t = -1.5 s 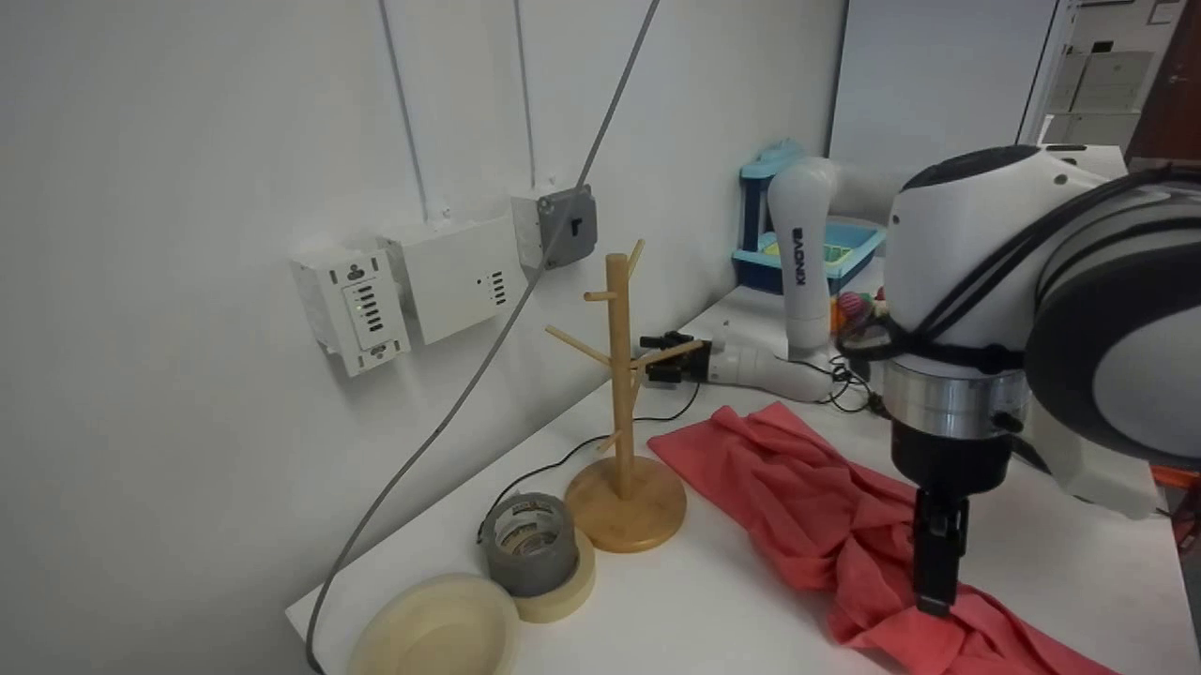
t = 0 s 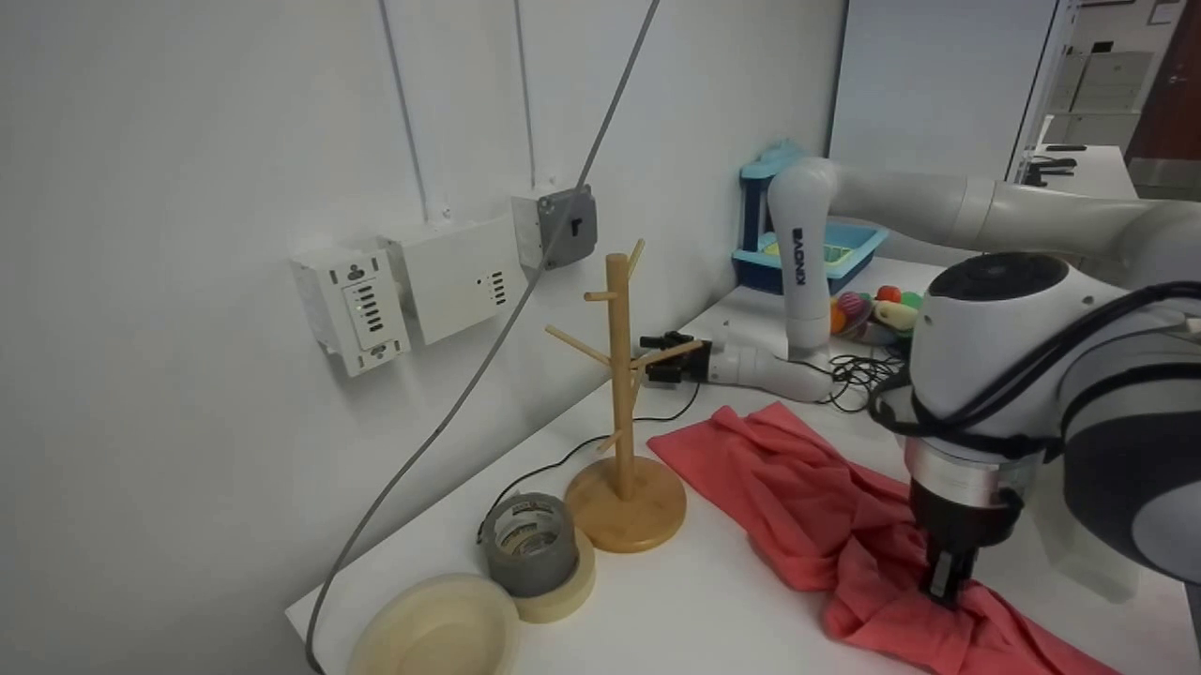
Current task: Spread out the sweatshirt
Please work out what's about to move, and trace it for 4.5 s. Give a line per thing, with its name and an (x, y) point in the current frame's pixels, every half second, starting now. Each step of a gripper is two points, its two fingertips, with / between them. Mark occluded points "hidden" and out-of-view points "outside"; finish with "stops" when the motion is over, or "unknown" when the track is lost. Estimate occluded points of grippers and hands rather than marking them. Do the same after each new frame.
gripper: (945, 597)/(944, 600) (963, 573)/(962, 576) (958, 566)/(958, 570) outside outside outside (992, 627)/outside (1076, 565)/(1038, 645) (1149, 533)/(1128, 608) (1161, 533)/(1143, 609)

